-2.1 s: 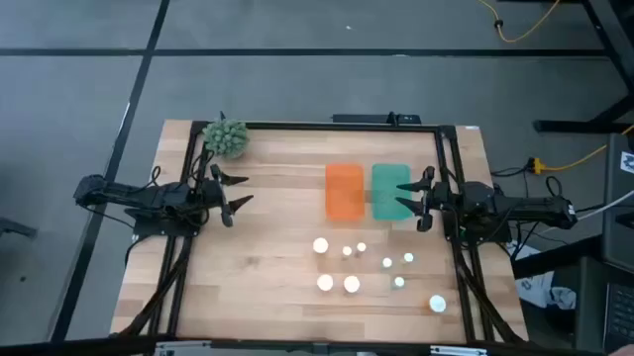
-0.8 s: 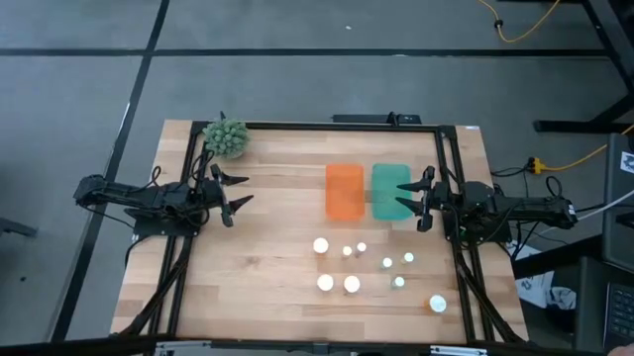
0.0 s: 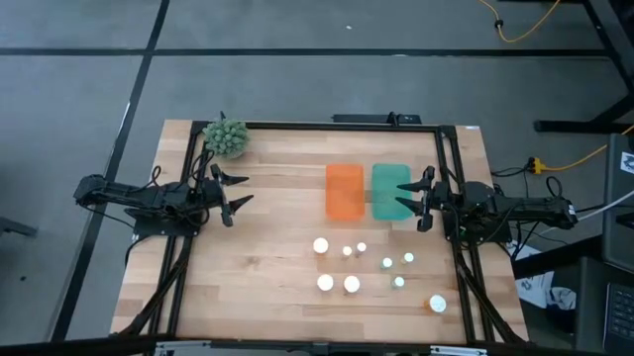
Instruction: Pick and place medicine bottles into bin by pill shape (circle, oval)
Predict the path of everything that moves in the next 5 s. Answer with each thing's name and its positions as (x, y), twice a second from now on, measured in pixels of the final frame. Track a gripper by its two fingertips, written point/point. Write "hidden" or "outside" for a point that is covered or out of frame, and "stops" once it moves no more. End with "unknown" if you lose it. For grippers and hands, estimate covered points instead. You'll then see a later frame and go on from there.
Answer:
robot's right gripper: (396, 198)/(397, 187) (397, 197)/(397, 187) (397, 205)/(396, 195) (397, 205)/(396, 195) (396, 206)/(396, 195) (396, 205)/(396, 195) (402, 195)/(403, 184) (405, 195)/(405, 182) (405, 197)/(404, 181) (418, 192)/(417, 176) (419, 234)/(421, 222)

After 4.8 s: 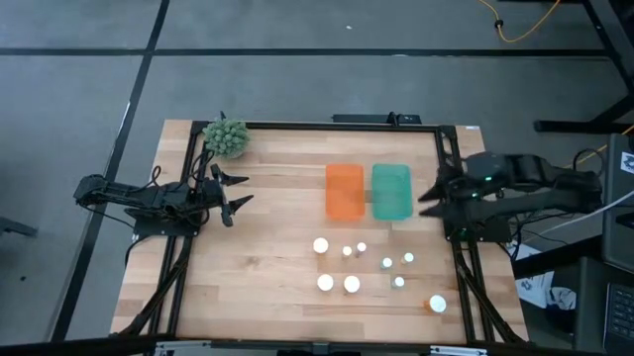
robot's right gripper: (419, 218)/(418, 205) (429, 241)/(436, 228) (428, 270)/(432, 254) (421, 268)/(424, 252) (411, 267)/(411, 250) (407, 267)/(406, 252) (404, 266)/(403, 253) (404, 263)/(403, 255) (402, 243)/(402, 235) (397, 189)/(401, 183) (381, 190)/(383, 184)

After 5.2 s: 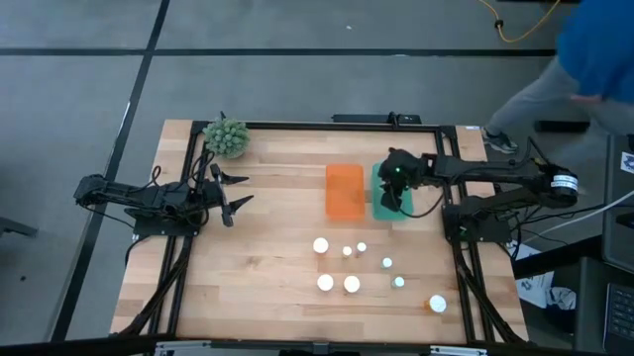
small green white-capped bottle: (385, 263) (385, 263) (385, 263) (385, 263) (385, 263) (385, 263) (385, 263) (385, 263) (385, 263) (385, 264) (391, 243)
robot's right gripper: (381, 186)/(383, 180) (378, 184)/(381, 178) (379, 183)/(382, 176) (379, 179)/(385, 168) (393, 202)/(397, 190) (408, 251)/(408, 237) (406, 261)/(405, 247) (393, 266)/(389, 253) (388, 270)/(384, 256) (384, 271)/(381, 259) (383, 263)/(381, 256)

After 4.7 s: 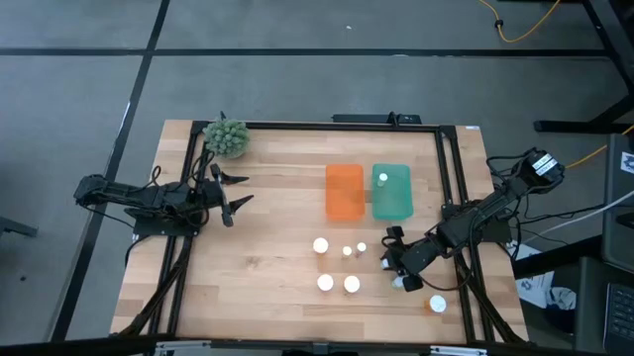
small green white-capped bottle: (385, 264) (395, 229) (404, 200) (402, 187) (397, 185) (394, 184) (394, 184) hidden (394, 184) stops
robot's right gripper: (384, 269)/(381, 261) (385, 243)/(384, 235) (405, 194)/(408, 188) (397, 190)/(401, 184) (391, 187)/(394, 182) (389, 188)/(393, 182) (387, 188)/(393, 178) (382, 199)/(384, 188) (402, 256)/(396, 243) (409, 263)/(404, 250) (412, 280)/(406, 268)

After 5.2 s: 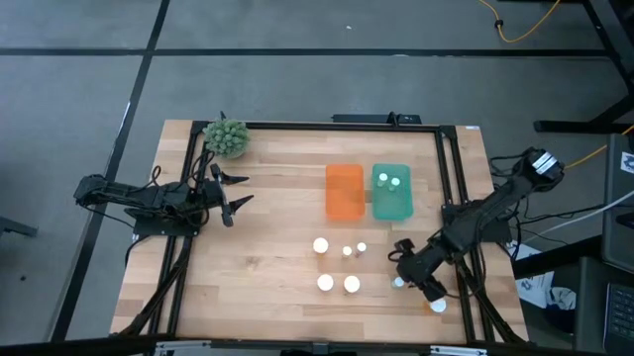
small green white-capped bottle: (397, 283) (396, 283) (394, 285) (393, 283) hidden hidden hidden (398, 195) (386, 192) hidden hidden
robot's right gripper: (408, 287)/(401, 274) (401, 287)/(394, 275) (398, 292)/(390, 280) (396, 291)/(390, 282) (382, 256)/(381, 248) (395, 194)/(399, 187) (420, 182)/(426, 176) (393, 197)/(397, 190) (382, 195)/(385, 189) (378, 193)/(381, 188) (374, 191)/(380, 182)

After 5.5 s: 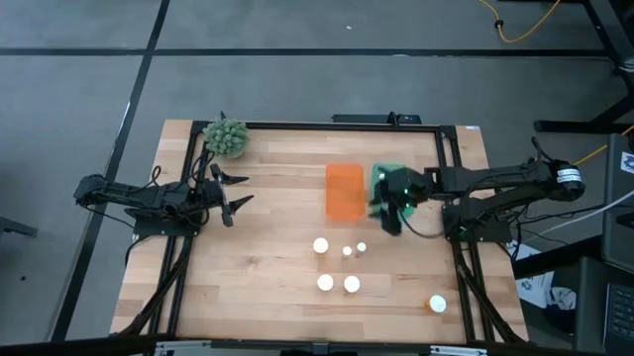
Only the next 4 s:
small pinkish white-capped bottle: (361, 249) (361, 249) (361, 249) (361, 249) (361, 249) (364, 247) (385, 224) (402, 198) (396, 198)
robot's right gripper: (369, 218)/(369, 208) (379, 253)/(376, 241) (376, 256)/(376, 244) (370, 261)/(369, 245) (359, 256)/(358, 240) (359, 252)/(359, 245) (381, 224)/(383, 217) (399, 202)/(403, 196) (394, 197)/(398, 192)

